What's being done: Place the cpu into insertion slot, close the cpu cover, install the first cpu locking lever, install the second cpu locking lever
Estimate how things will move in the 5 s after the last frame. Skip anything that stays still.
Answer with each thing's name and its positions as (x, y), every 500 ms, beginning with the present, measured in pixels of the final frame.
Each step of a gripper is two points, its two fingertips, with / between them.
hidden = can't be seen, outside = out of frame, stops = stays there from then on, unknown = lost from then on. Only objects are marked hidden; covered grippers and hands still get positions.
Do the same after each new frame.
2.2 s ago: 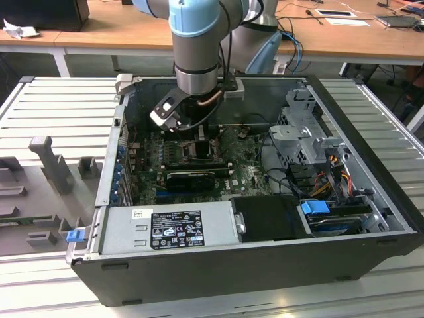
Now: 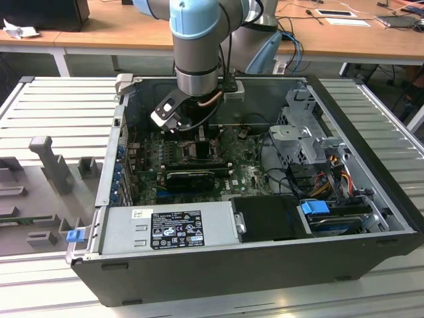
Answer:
gripper: (202, 161)/(201, 145) (202, 159)/(201, 143) (202, 153)/(201, 146) (201, 149)/(201, 149) (201, 148)/(201, 148) (200, 148)/(200, 148) (203, 147)/(203, 147) (204, 147)/(204, 147) (204, 145)/(204, 144) (205, 141)/(205, 141) (205, 138)/(205, 138)

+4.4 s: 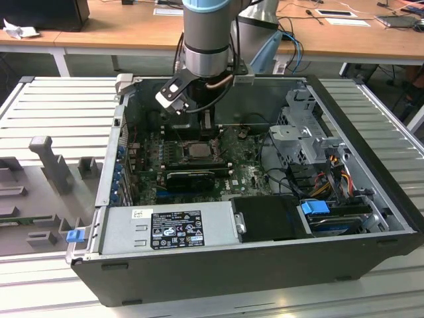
gripper: (204, 142)/(204, 141) (205, 139)/(205, 138) (205, 135)/(205, 135) (206, 132)/(206, 132) (206, 131)/(206, 131) (206, 128)/(206, 128) (206, 126)/(206, 126) (208, 126)/(208, 126) (210, 125)/(210, 124) (211, 121)/(211, 121) (213, 120)/(213, 119)

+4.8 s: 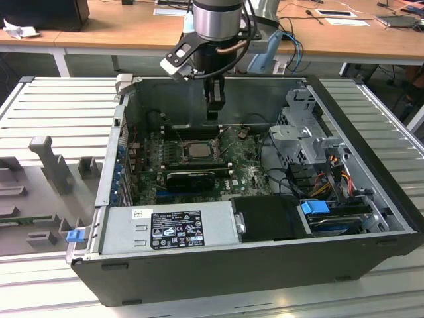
gripper: (212, 120)/(212, 120) (213, 118)/(213, 118) (214, 115)/(214, 115) (216, 113)/(216, 113) (221, 114)/(221, 113) (224, 114)/(224, 114) (227, 114)/(227, 114) (229, 114)/(229, 114) (232, 115)/(232, 114) stops

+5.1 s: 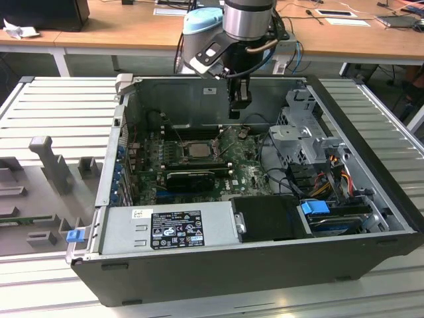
gripper: (234, 118)/(234, 118) (235, 123)/(235, 123) (238, 127)/(238, 127) (240, 130)/(240, 130) (242, 133)/(242, 133) (241, 135)/(241, 135) (238, 135)/(238, 135) (236, 135)/(236, 135) stops

